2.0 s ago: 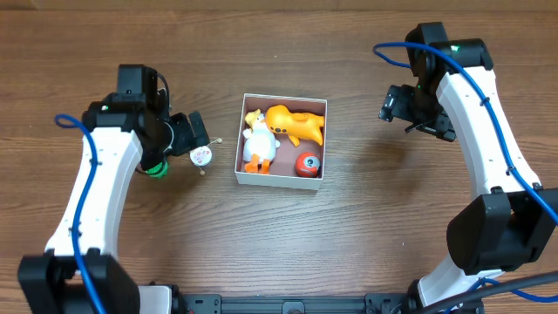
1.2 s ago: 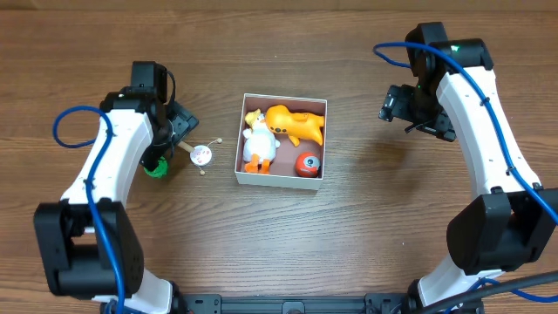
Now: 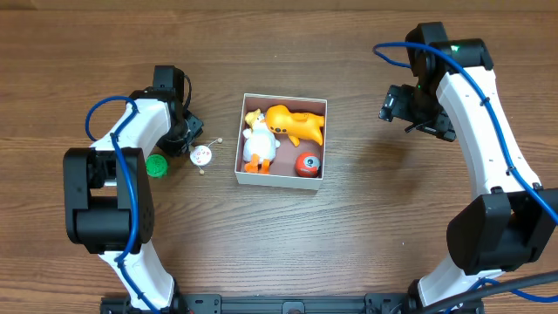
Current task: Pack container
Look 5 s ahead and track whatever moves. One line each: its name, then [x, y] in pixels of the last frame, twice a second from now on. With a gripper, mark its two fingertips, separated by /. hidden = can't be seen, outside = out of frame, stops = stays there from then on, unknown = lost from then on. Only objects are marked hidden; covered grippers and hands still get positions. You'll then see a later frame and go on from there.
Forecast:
white toy rattle drum with wooden handle: [199, 154] [198, 154] [198, 154] [198, 154] [198, 154] [197, 154] [193, 153] [189, 124] [218, 111] [253, 110] [277, 134]
robot's left gripper: [183, 147]/[192, 137] [183, 127]/[184, 127] [173, 135]/[193, 119] [177, 147]/[194, 134] [175, 149]/[191, 137] [181, 143]/[185, 140] [180, 145]/[182, 143] [174, 103]/[177, 101] [222, 81]/[225, 80] [262, 82]/[264, 82] [294, 116]/[296, 116]

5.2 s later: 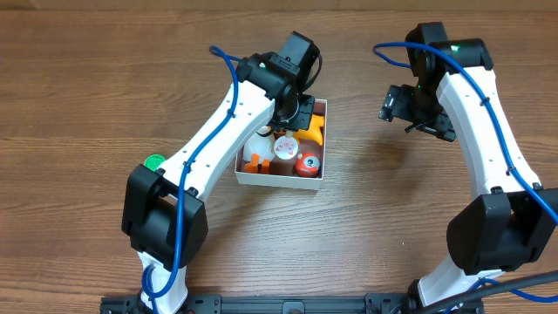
white toy rattle drum with wooden handle: [287, 144] [281, 151] [282, 161] [285, 165] stops
robot's left gripper: [293, 120]/[296, 121] [285, 130]/[288, 131] [275, 136]/[290, 138] [261, 133]/[283, 135] [185, 135]/[214, 133] [159, 173]/[183, 164] [139, 174]/[170, 159] [144, 173]/[173, 159] [141, 168]/[169, 154] [142, 167]/[170, 153] [144, 173]/[174, 158]

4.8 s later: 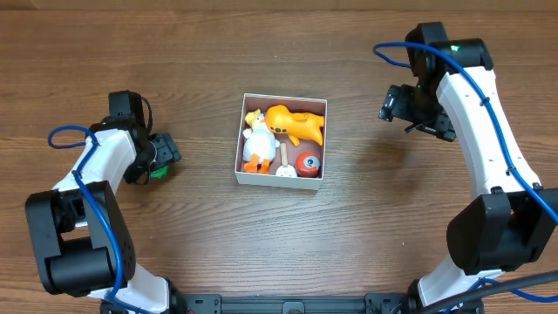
green round ridged toy: [156, 166] [156, 166] [157, 166] [157, 161] [158, 148] hidden hidden hidden hidden [294, 150] [294, 150]
robot's left gripper: [143, 171]/[173, 156] [146, 173]/[172, 161] [149, 172]/[169, 162] [150, 172]/[168, 164] [145, 159]/[163, 150] [181, 120]/[201, 115] [260, 108]/[282, 110] [266, 123]/[287, 125] [272, 136]/[296, 139] [246, 126]/[280, 129] [155, 114]/[198, 101]

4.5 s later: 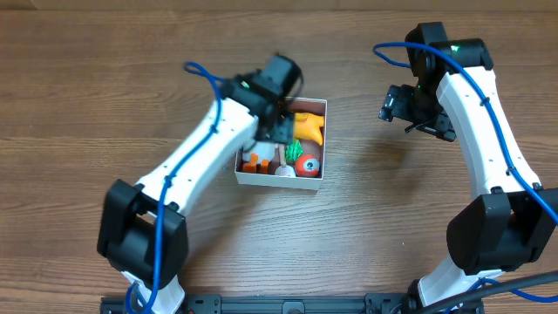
robot's left gripper: [246, 126]/[280, 129] [155, 114]/[198, 101] [150, 117]/[194, 102] stops
robot's right gripper: [391, 126]/[437, 138] [391, 126]/[437, 138] [391, 126]/[437, 138] [391, 126]/[437, 138] [376, 116]/[423, 126] [319, 151]/[374, 139] [469, 75]/[514, 81] [547, 157]/outside [469, 153]/[496, 169] [443, 157]/[471, 171] [405, 164]/[448, 167]

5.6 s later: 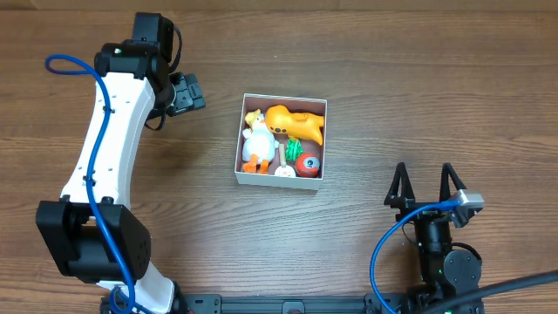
robot's left gripper: [150, 116]/[194, 102] [150, 116]/[194, 102] [150, 116]/[194, 102] [150, 116]/[194, 102] [139, 106]/[186, 90] [58, 155]/[122, 134] outside outside [79, 232]/[131, 216] [113, 190]/[158, 174] [127, 182]/[170, 169]
robot's right gripper: [400, 166]/[444, 166] [387, 172]/[435, 164] [383, 175]/[430, 166] stops

